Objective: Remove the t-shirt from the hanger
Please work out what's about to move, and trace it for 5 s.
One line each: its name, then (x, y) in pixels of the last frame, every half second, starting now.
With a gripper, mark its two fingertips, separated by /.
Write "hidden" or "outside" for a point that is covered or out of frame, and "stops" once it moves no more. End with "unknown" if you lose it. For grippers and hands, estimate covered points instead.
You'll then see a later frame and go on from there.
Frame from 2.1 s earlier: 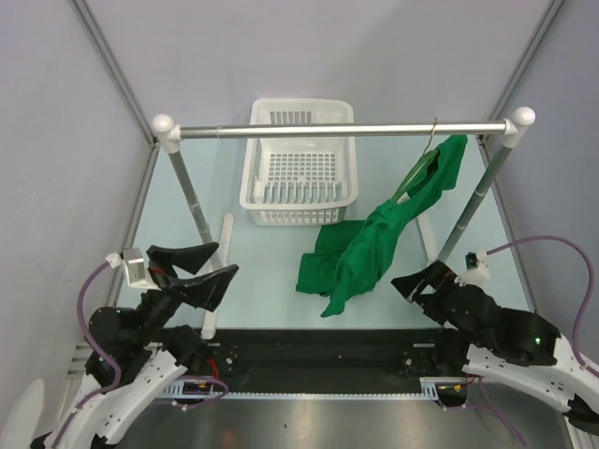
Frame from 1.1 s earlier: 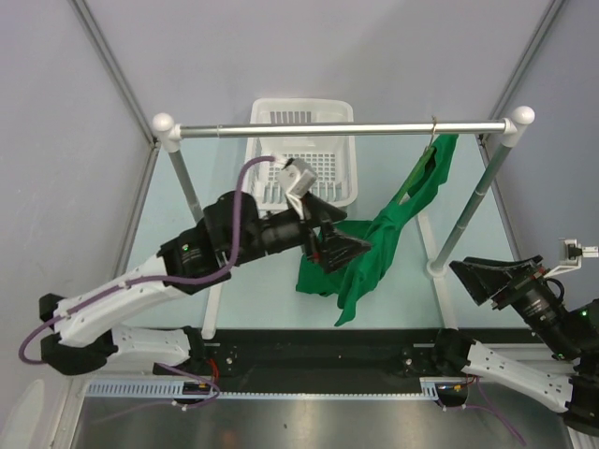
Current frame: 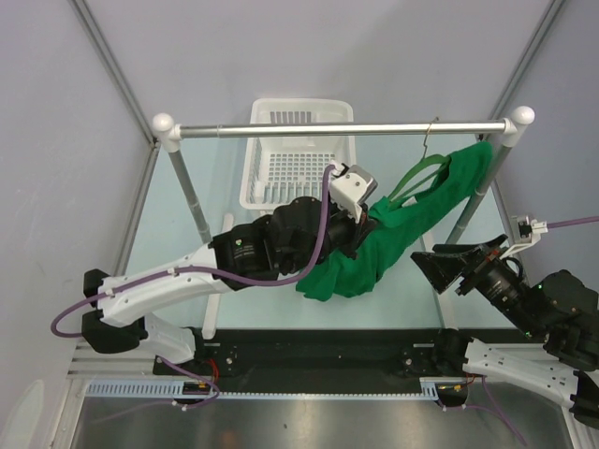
green t-shirt: (385, 230) (374, 213) (348, 235) (335, 269) (328, 278) (328, 279) (327, 280) (321, 275) (316, 269) stops
green hanger: (424, 183) (390, 165) (353, 195) (347, 232) (347, 242) (348, 242) (351, 242) (359, 239) (365, 237) (370, 236) (372, 230)
robot's left gripper: (376, 220)/(376, 220) (350, 206)/(350, 206) (293, 239)/(294, 239) (299, 262)/(300, 263) (299, 271)/(299, 271) (300, 273)/(301, 274) (267, 271)/(287, 291) (260, 285)/(260, 285) (213, 271)/(213, 271) (208, 272)/(208, 272) (206, 270)/(206, 270)
robot's right gripper: (413, 252)/(434, 245) (413, 252)/(434, 244) (401, 252)/(424, 245) (357, 243)/(386, 230) (336, 218)/(357, 207) (338, 211)/(338, 211) (353, 206)/(353, 206) (368, 201)/(368, 201) (392, 206)/(392, 206) (403, 208)/(403, 208) (409, 209)/(409, 209)

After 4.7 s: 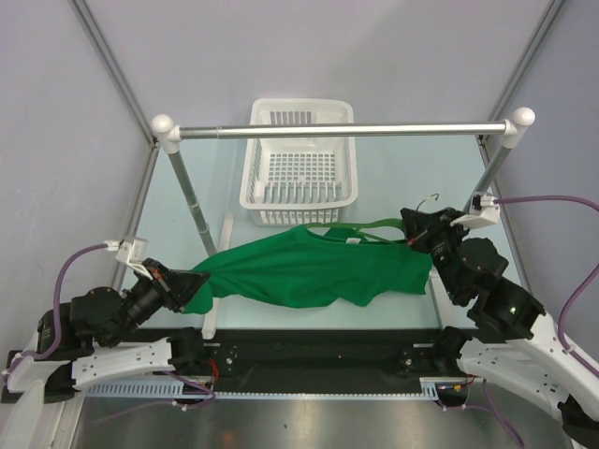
green t-shirt: (316, 268) (318, 270) (324, 272) (325, 273) (325, 269) (328, 270) (331, 272) (332, 274) (336, 277) stops
green hanger: (373, 236) (371, 225) (359, 229) (337, 240) (331, 236) (346, 204) (348, 204) (332, 219) (332, 229) (348, 271) (359, 291)
robot's left gripper: (207, 271)/(207, 271) (202, 268)/(202, 268) (216, 263)/(216, 263) (279, 257)/(279, 257) (314, 242)/(314, 242) (324, 238)/(324, 238) (326, 245)/(326, 245) (321, 246)/(321, 246) (305, 235)/(323, 238) (290, 249)/(305, 263) (330, 293)/(333, 313)
robot's right gripper: (408, 209)/(408, 209) (417, 208)/(417, 208) (409, 204)/(409, 204) (358, 196)/(358, 196) (367, 188)/(367, 188) (391, 173)/(391, 173) (393, 178)/(393, 178) (374, 183)/(374, 183) (373, 178)/(373, 178) (378, 221)/(378, 221) (376, 246)/(376, 246)

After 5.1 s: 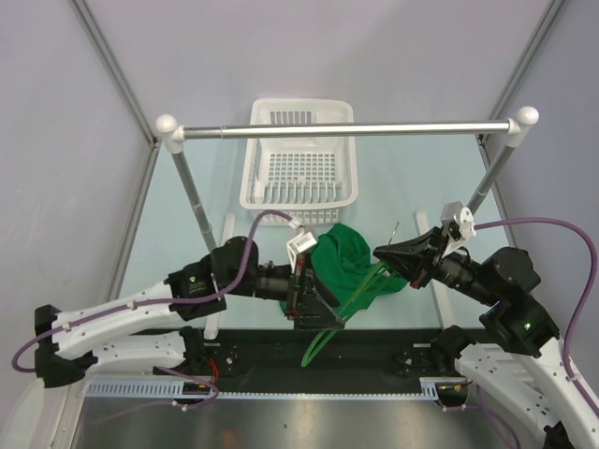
green hanger: (360, 294) (368, 293) (376, 287) (389, 258) (400, 241) (398, 240) (403, 215) (415, 195) (415, 180) (422, 180) (434, 191)
robot's left gripper: (339, 304)/(344, 323) (351, 322)/(353, 331) (360, 322)/(362, 326) (367, 300)/(369, 302) (379, 290)/(380, 291) (371, 289)/(372, 290) (375, 257)/(374, 257) (406, 238)/(405, 238) (409, 214)/(408, 212) (420, 209)/(419, 208) (424, 222)/(422, 216)
robot's right gripper: (375, 249)/(375, 249) (375, 252)/(375, 252) (377, 248)/(377, 248) (394, 262)/(415, 232) (437, 245)/(465, 232) (495, 240)/(508, 234) (527, 247)/(539, 248) (539, 253)/(549, 253) (542, 255)/(552, 255) (541, 255)/(552, 256) (535, 254)/(546, 256)

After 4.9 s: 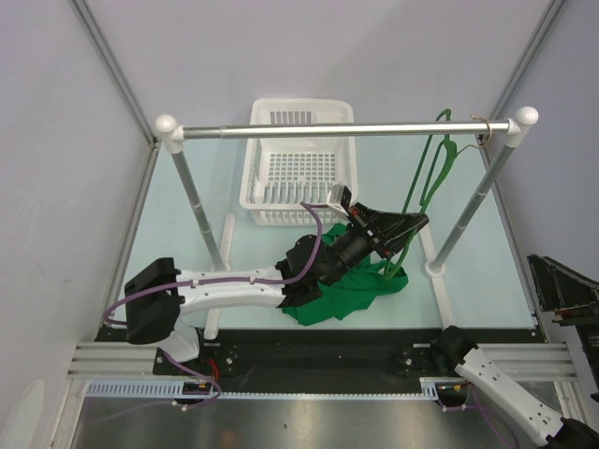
green t-shirt: (337, 277) (337, 277) (337, 277) (337, 277) (338, 271) (342, 290) (350, 242) (327, 180) (314, 164) (312, 172) (312, 175)
green hanger: (428, 188) (450, 197) (455, 198) (450, 199) stops
robot's left gripper: (425, 216)/(425, 215) (401, 230)/(403, 220) (326, 255)/(360, 263) (324, 277)/(349, 300) (330, 269)/(347, 285) (342, 299)/(342, 299) (354, 247)/(356, 247) (324, 167)/(325, 167) (311, 154)/(313, 152) (297, 159)/(320, 138) (302, 182)/(327, 167)
robot's right gripper: (534, 253)/(545, 255) (523, 252)/(537, 255) (517, 249)/(533, 253) (515, 247)/(531, 251) (516, 249)/(532, 254) (512, 246)/(528, 252) (513, 246)/(530, 252) (515, 247)/(531, 253) (516, 247)/(531, 253) (515, 248)/(529, 254) (512, 249)/(525, 254)

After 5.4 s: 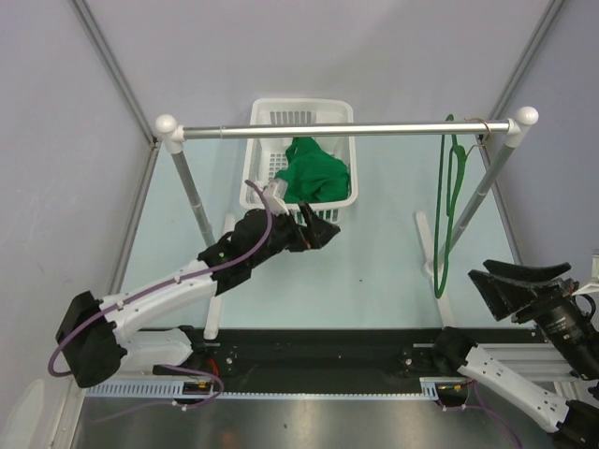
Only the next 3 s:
green hanger: (450, 198) (450, 198) (450, 196) (448, 189) (451, 183) (460, 182) (455, 188)
robot's left gripper: (314, 230)/(338, 227) (298, 245)/(319, 253) (289, 258)/(310, 265) (291, 261)/(312, 268) (291, 275)/(307, 285) (280, 277)/(285, 290) (277, 283)/(286, 292)
robot's right gripper: (472, 269)/(486, 259) (415, 255)/(419, 221) (392, 289)/(383, 261) (365, 321)/(364, 299) (318, 327)/(336, 303) (341, 286)/(357, 281) (348, 285)/(364, 283)

